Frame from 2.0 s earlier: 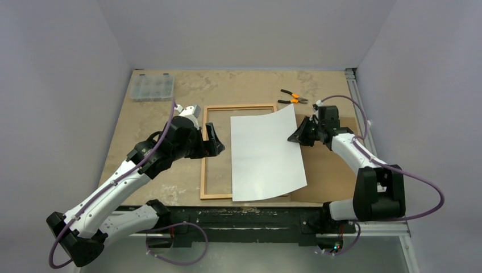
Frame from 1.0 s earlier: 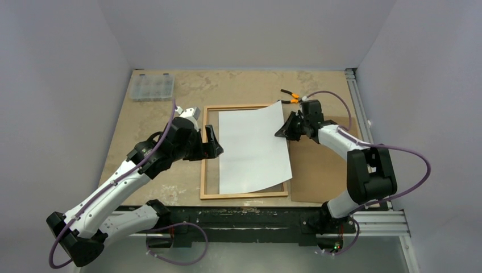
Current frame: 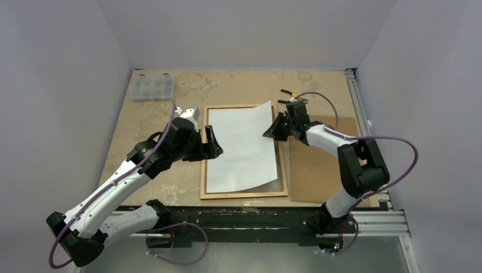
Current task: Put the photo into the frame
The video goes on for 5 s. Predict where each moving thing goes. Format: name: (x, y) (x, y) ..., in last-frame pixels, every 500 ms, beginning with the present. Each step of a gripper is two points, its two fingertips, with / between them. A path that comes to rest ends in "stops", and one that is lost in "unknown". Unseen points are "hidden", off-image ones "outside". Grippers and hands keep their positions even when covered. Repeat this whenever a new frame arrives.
white photo sheet: (240, 148) (241, 148) (242, 148) (242, 149) (242, 148) (240, 148) (238, 147) (234, 142) (231, 137) (230, 133) (229, 129)
wooden picture frame: (242, 149) (242, 149) (242, 149) (242, 149) (242, 149) (240, 149) (238, 148) (234, 143) (231, 138) (230, 134) (229, 130)
robot's left gripper: (204, 152)/(222, 150) (203, 152)/(222, 150) (205, 155)/(223, 153) (209, 163)/(227, 161) (210, 168)/(227, 166) (211, 169)/(228, 167) (213, 170)/(230, 167) (214, 170)/(231, 168) (215, 171)/(231, 169) (215, 171)/(232, 169) (218, 172)/(237, 171)
robot's right gripper: (264, 134)/(264, 134) (263, 139)/(263, 139) (263, 133)/(277, 139) (280, 145)/(294, 149) (279, 152)/(283, 153) (275, 150)/(279, 152) (272, 151)/(278, 153) (270, 149)/(272, 150) (266, 142)/(268, 142) (264, 135)/(265, 135) (264, 129)/(278, 133)

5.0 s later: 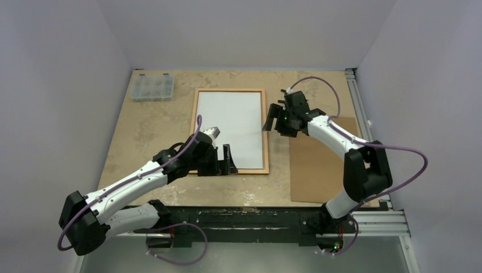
brown backing board: (328, 158) (328, 158) (328, 158) (328, 158) (328, 158) (330, 155) (329, 153) (322, 150) (317, 149) stops
robot's left gripper: (219, 172)/(237, 171) (238, 173)/(256, 173) (278, 169)/(297, 171) (286, 166)/(305, 167) (286, 164)/(305, 165) (285, 164)/(304, 165) (279, 163)/(297, 163) (275, 152)/(293, 152) (274, 154)/(293, 154) (277, 156)/(296, 155) (279, 157)/(298, 156)
robot's right gripper: (265, 129)/(280, 133) (295, 138)/(309, 147) (324, 147)/(337, 161) (343, 151)/(356, 165) (353, 151)/(366, 166) (356, 151)/(367, 166) (353, 147)/(363, 161) (335, 141)/(347, 153) (329, 139)/(342, 152) (344, 139)/(356, 154) (344, 147)/(355, 162)

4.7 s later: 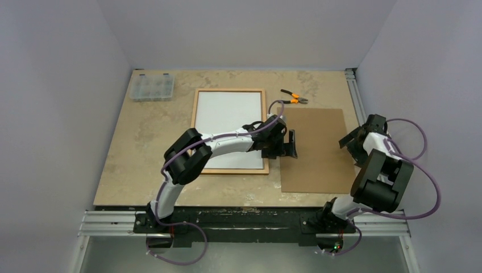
brown backing board: (317, 149) (317, 149) (316, 148) (310, 146) (303, 145) (303, 145) (302, 144) (303, 143) (303, 140) (280, 144) (276, 146)
robot's left gripper: (278, 157)/(297, 156) (280, 157)/(299, 155) (282, 156)/(300, 155) (282, 149)/(299, 147) (283, 139)/(302, 138) (269, 147)/(289, 148) (264, 149)/(283, 149) (271, 146)/(287, 141) (271, 141)/(287, 136) (247, 143)/(264, 137) (233, 147)/(252, 141)
robot's right gripper: (343, 148)/(355, 162) (343, 145)/(354, 160) (340, 140)/(351, 154) (332, 137)/(341, 150) (329, 138)/(339, 151) (330, 140)/(340, 153) (330, 141)/(340, 154) (330, 140)/(340, 153) (326, 138)/(336, 150) (303, 143)/(314, 152) (303, 151)/(316, 160)

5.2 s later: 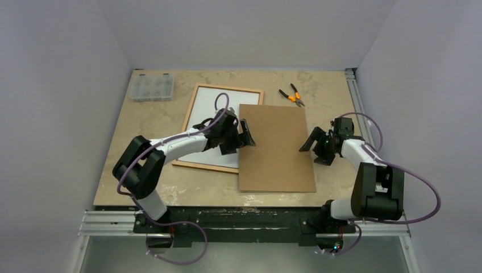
brown backing board: (275, 147) (273, 145) (274, 139) (272, 137) (270, 135) (266, 133) (267, 138) (276, 141) (278, 144) (270, 143) (268, 143)
robot's left gripper: (238, 150)/(254, 144) (241, 151)/(255, 145) (244, 141)/(256, 135) (252, 142)/(259, 139) (252, 138)/(252, 138) (252, 125)/(252, 125) (259, 138)/(259, 138) (273, 142)/(273, 143) (274, 145)/(274, 145) (267, 142)/(267, 142) (267, 142)/(267, 142)
robot's right gripper: (300, 150)/(313, 160) (297, 147)/(308, 156) (296, 145)/(306, 153) (293, 146)/(303, 154) (294, 151)/(304, 159) (300, 129)/(314, 139) (299, 123)/(310, 132) (298, 121)/(307, 130) stops

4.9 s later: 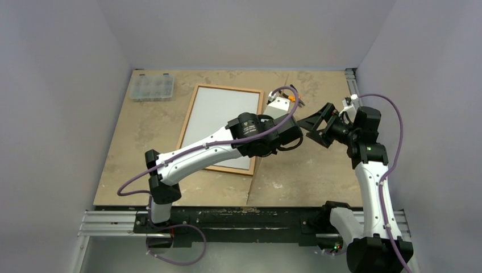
white photo sheet: (221, 127) (221, 127) (221, 127) (221, 127) (221, 127) (221, 127) (221, 127) (222, 127) (230, 136) (238, 144) (238, 144)
wooden picture frame: (221, 127) (221, 127) (221, 127) (221, 127) (221, 127) (221, 127) (221, 127) (222, 128) (230, 136) (238, 144) (238, 144)
brown backing board: (267, 143) (275, 144) (278, 146) (283, 149) (285, 149) (286, 147) (293, 139) (307, 133) (316, 125) (322, 126) (324, 127)
robot's left gripper: (266, 142)/(266, 142) (271, 143)/(284, 147) (277, 149)/(294, 155) (283, 149)/(302, 155) (263, 142)/(282, 146) (231, 149)/(250, 150) (238, 160)/(254, 162) (248, 165)/(262, 167) (267, 173)/(277, 176) (281, 185)/(288, 188) (279, 193)/(287, 197)
robot's right gripper: (297, 122)/(306, 133) (298, 121)/(306, 131) (296, 121)/(302, 130) (296, 124)/(301, 131) (296, 131)/(302, 136) (298, 136)/(298, 136) (309, 124)/(309, 124) (320, 121)/(320, 121) (328, 114)/(328, 114) (334, 114)/(334, 114) (337, 114)/(337, 114)

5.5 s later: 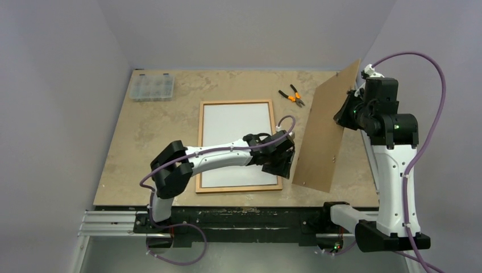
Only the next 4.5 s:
white photo sheet: (238, 144) (238, 144) (241, 148) (241, 148) (241, 149) (241, 149) (241, 149) (247, 150) (262, 154) (269, 154)
wooden picture frame: (238, 144) (238, 144) (241, 148) (241, 148) (241, 149) (241, 149) (241, 149) (247, 150) (262, 154) (269, 154)
brown backing board: (325, 127) (331, 127) (331, 127) (324, 128) (308, 122) (288, 132) (283, 133) (282, 133) (282, 136) (282, 137)
robot's left gripper: (278, 174)/(288, 177) (278, 183)/(287, 186) (281, 191)/(288, 194) (277, 184)/(290, 189) (251, 155)/(263, 156) (204, 157)/(216, 154) (194, 166)/(203, 165) (208, 166)/(210, 166) (223, 169)/(225, 169) (229, 171)/(232, 170)
robot's right gripper: (336, 116)/(336, 116) (341, 116)/(341, 116) (340, 116)/(340, 116) (335, 117)/(335, 117) (324, 107)/(324, 107) (302, 117)/(302, 117) (300, 117)/(300, 117) (300, 116)/(300, 116) (300, 118)/(300, 118) (298, 121)/(298, 121)

